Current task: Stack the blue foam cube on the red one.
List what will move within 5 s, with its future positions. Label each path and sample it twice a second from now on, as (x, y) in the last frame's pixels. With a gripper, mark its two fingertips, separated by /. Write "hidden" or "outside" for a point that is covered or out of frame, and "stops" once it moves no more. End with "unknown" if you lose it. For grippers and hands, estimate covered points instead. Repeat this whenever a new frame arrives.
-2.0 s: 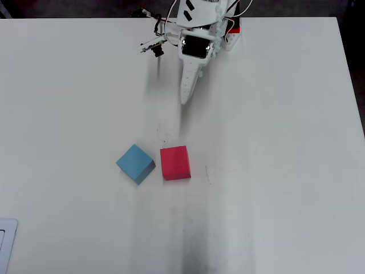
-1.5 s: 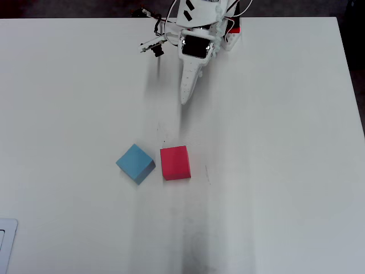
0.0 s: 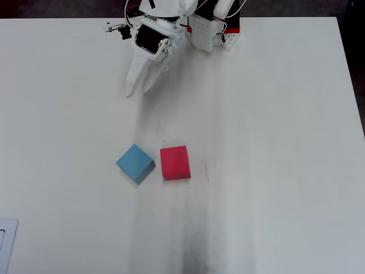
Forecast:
blue foam cube: (136, 164) (136, 164) (136, 164) (136, 164) (136, 164) (137, 163) (132, 155) (160, 142) (169, 147) (167, 155) (169, 156)
gripper: (141, 97)/(135, 97) (117, 119)/(100, 120) (134, 145)/(110, 153) (148, 157)/(125, 167) (147, 163)/(129, 172) (147, 164)/(137, 169) (140, 154)/(130, 158) (171, 134)/(162, 139) (177, 140)/(169, 145) (176, 151)/(169, 156) (177, 152)/(170, 157)

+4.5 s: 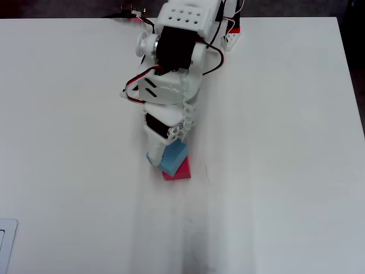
gripper: (176, 151)/(169, 156) (177, 152)/(170, 157) (179, 142)/(164, 152) (183, 96)/(167, 100) (178, 83)/(175, 83) (180, 97)/(180, 97) (184, 100)/(184, 100) stops

